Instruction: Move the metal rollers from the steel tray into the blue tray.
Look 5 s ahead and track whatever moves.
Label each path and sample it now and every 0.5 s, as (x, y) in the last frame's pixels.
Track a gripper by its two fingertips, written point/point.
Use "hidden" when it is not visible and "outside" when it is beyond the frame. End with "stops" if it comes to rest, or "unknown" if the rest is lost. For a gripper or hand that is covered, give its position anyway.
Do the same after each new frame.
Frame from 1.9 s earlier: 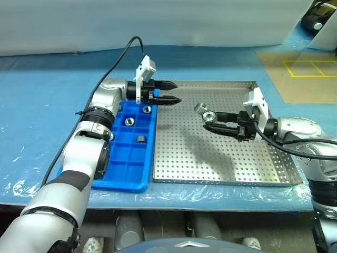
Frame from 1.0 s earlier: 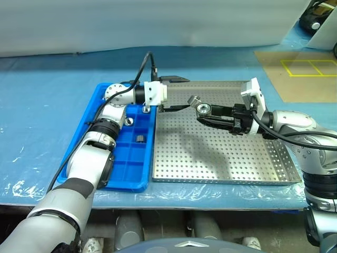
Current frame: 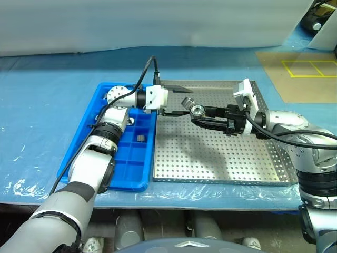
metal roller: (189, 104) (187, 105) (187, 104) (179, 97) (163, 75) (146, 63) (144, 82) (183, 97) (188, 123) (186, 130) (180, 129)
metal roller: (197, 112) (196, 112) (196, 111) (200, 109) (204, 108) (201, 108) (207, 113) (223, 119) (234, 133) (226, 131) (228, 132)
left gripper: (194, 92)/(191, 112) (193, 97)/(189, 111) (193, 97)/(189, 110) (184, 90)/(181, 103) (167, 70)/(167, 81) (151, 63)/(153, 71) (149, 81)/(151, 89) (186, 95)/(188, 102) (190, 120)/(191, 127) (186, 127)/(189, 134) (168, 115)/(171, 128)
right gripper: (195, 109)/(191, 121) (193, 110)/(189, 121) (193, 108)/(189, 119) (197, 107)/(193, 117) (201, 105)/(197, 115) (199, 106)/(195, 116) (204, 111)/(201, 120) (221, 116)/(217, 124) (240, 119)/(225, 132) (237, 111)/(222, 125) (220, 108)/(207, 124)

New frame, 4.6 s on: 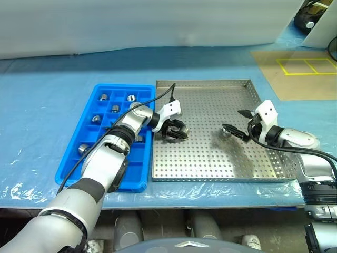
metal roller: (184, 131) (179, 129) (174, 126) (169, 123) (166, 120) (166, 121) (167, 120) (160, 125) (144, 143) (142, 152) (144, 161)
metal roller: (226, 131) (229, 133) (231, 134) (233, 135) hidden hidden hidden hidden hidden hidden hidden
left gripper: (186, 125)/(188, 137) (163, 112)/(167, 126) (141, 99)/(147, 115) (124, 98)/(131, 114) (120, 95)/(128, 110) (120, 114)/(124, 134) (127, 133)/(125, 159) (132, 136)/(129, 165) (121, 137)/(120, 167) (115, 145)/(116, 178) (114, 139)/(115, 171)
right gripper: (237, 111)/(222, 124) (216, 108)/(204, 124) (195, 105)/(186, 124) (178, 107)/(172, 125) (168, 112)/(160, 127) (167, 116)/(162, 127) (168, 117)/(165, 124) (160, 121)/(158, 131) (143, 138)/(143, 150) (142, 148)/(143, 158) (144, 148)/(149, 165)

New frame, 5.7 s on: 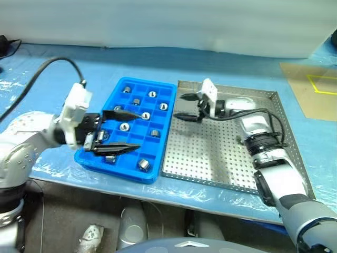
metal roller: (144, 165) (138, 168) (132, 170) (130, 172) (129, 173) (135, 170) (142, 167) (143, 167) (143, 167) (140, 168) (135, 170)
metal roller: (241, 140) (234, 136) (227, 131) (216, 126) (195, 117) (155, 127) (130, 139) (130, 143) (132, 145) (130, 146) (124, 147)
left gripper: (142, 116)/(141, 146) (155, 118)/(151, 145) (168, 119)/(161, 144) (163, 118)/(157, 142) (142, 113)/(139, 137) (122, 120)/(124, 145) (113, 127)/(120, 153) (115, 124)/(122, 151) (119, 117)/(125, 143) (135, 105)/(139, 128) (150, 96)/(152, 116)
right gripper: (180, 96)/(173, 115) (201, 107)/(190, 122) (222, 118)/(208, 129) (219, 122)/(206, 132) (194, 113)/(187, 122) (153, 122)/(150, 135) (129, 134)/(127, 149) (125, 134)/(125, 151) (135, 121)/(135, 138) (182, 99)/(176, 113) (213, 91)/(203, 103)

